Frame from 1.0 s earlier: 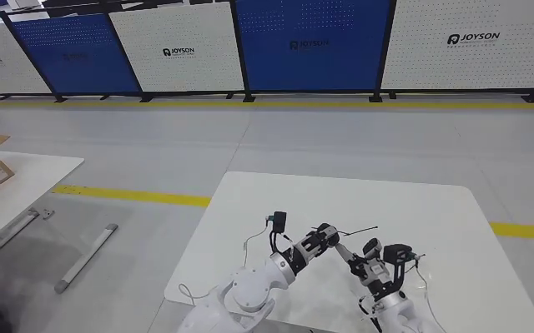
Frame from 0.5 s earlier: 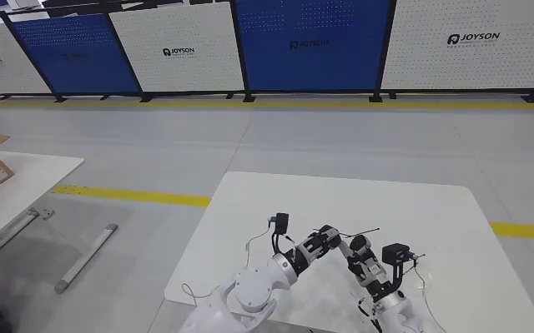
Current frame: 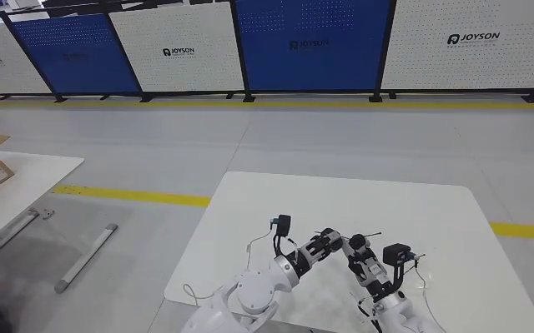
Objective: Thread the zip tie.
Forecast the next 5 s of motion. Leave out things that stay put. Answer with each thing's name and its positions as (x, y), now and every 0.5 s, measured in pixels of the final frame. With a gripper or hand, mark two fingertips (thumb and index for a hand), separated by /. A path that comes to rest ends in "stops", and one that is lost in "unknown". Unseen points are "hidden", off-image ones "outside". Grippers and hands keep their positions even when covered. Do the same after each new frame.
black zip tie: (348, 236) (350, 238) (347, 237) (347, 238) (350, 239) (345, 238) (341, 239) (339, 239) (337, 238) (317, 222) (315, 228)
robot's left gripper: (340, 232)/(341, 231) (342, 234)/(342, 234) (340, 232)/(340, 232) (342, 233)/(342, 233) (347, 235)/(348, 234) (345, 232)/(345, 232) (347, 233)/(347, 233) (347, 235)/(347, 235) (345, 234)/(345, 234) (320, 217)/(320, 217) (318, 223)/(319, 223)
robot's right gripper: (339, 239)/(353, 236) (341, 239)/(349, 237) (341, 239)/(348, 237) (345, 238)/(345, 238) (342, 239)/(342, 239) (340, 240)/(341, 240) (339, 240)/(340, 240) (339, 240)/(339, 240) (338, 239)/(339, 239) (366, 238)/(391, 236) (388, 239)/(411, 240)

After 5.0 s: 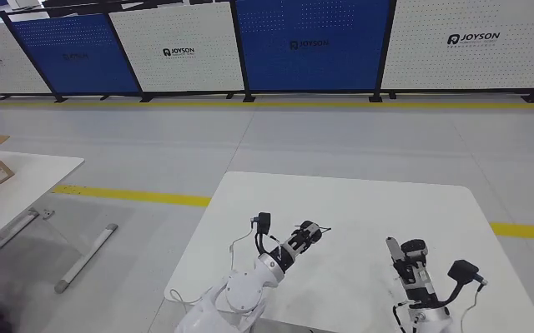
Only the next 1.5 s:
black zip tie: (315, 228) (298, 221) stops
robot's left gripper: (318, 223)/(319, 223) (303, 216)/(303, 215) (298, 215)/(299, 215) (305, 221)/(305, 220)
robot's right gripper: (388, 239)/(411, 240) (437, 230)/(435, 240) (444, 231)/(438, 242) (444, 231)/(438, 242)

